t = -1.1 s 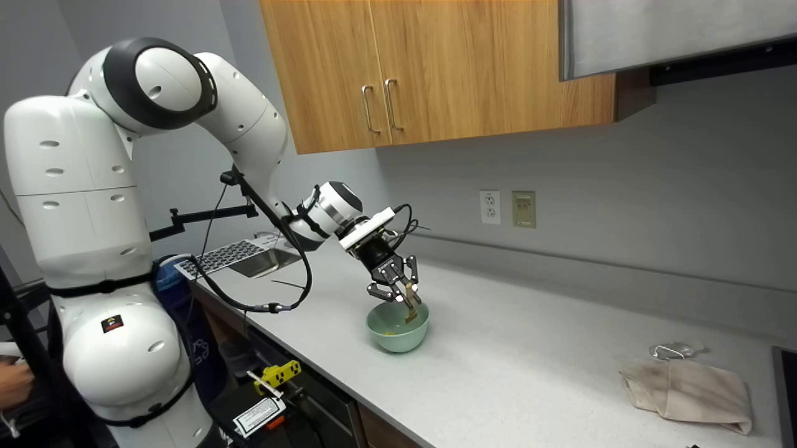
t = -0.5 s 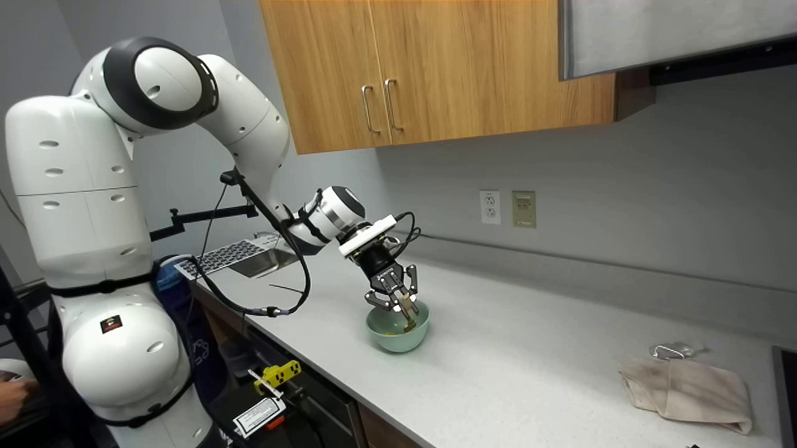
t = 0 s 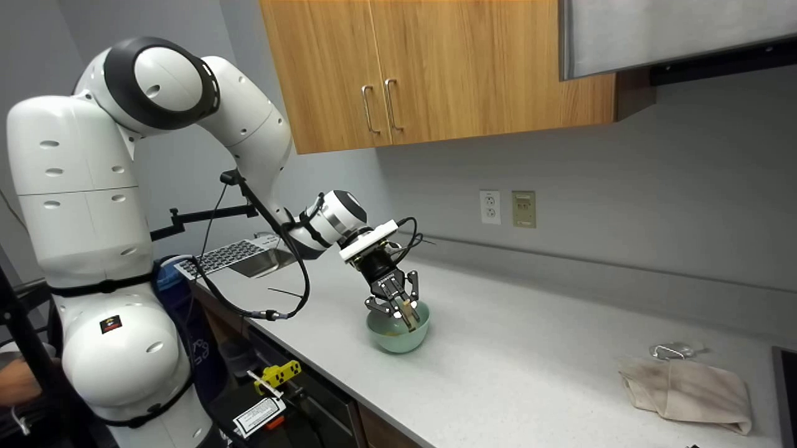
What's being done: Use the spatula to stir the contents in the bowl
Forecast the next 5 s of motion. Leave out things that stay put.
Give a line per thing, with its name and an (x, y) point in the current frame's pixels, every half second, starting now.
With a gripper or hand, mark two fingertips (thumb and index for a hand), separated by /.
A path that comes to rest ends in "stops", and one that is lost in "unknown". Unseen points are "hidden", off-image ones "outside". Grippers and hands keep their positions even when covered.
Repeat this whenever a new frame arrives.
human hand: outside outside outside outside (45, 334)/(57, 344) (39, 325)/(50, 332) (11, 335)/(22, 348) (7, 344)/(16, 353) (6, 332)/(16, 345) (6, 328)/(16, 339) (35, 318)/(48, 324)

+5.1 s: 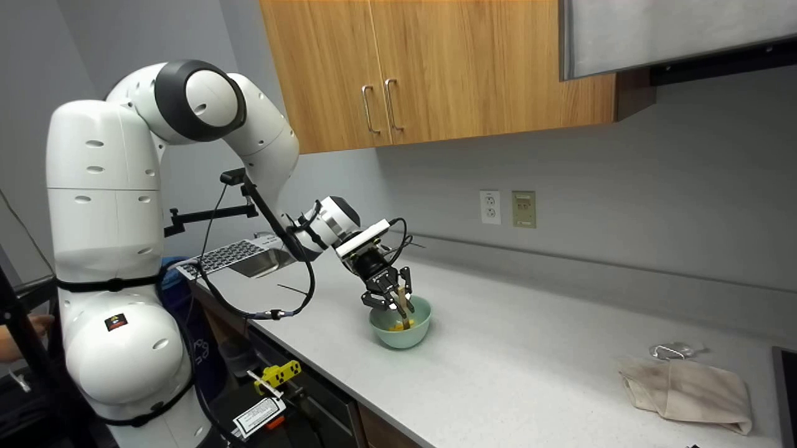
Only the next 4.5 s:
human hand: (39, 316)/(52, 322) (24, 321)/(35, 328) (10, 325)/(18, 334) outside outside outside outside outside outside outside
gripper: (413, 310)/(407, 314) (416, 312)/(410, 317) (415, 314)/(408, 320) (418, 309)/(392, 327) (414, 309)/(384, 329) (405, 300)/(374, 322) (409, 297)/(379, 318) (412, 301)/(383, 317) (411, 292)/(385, 303) (409, 289)/(383, 296)

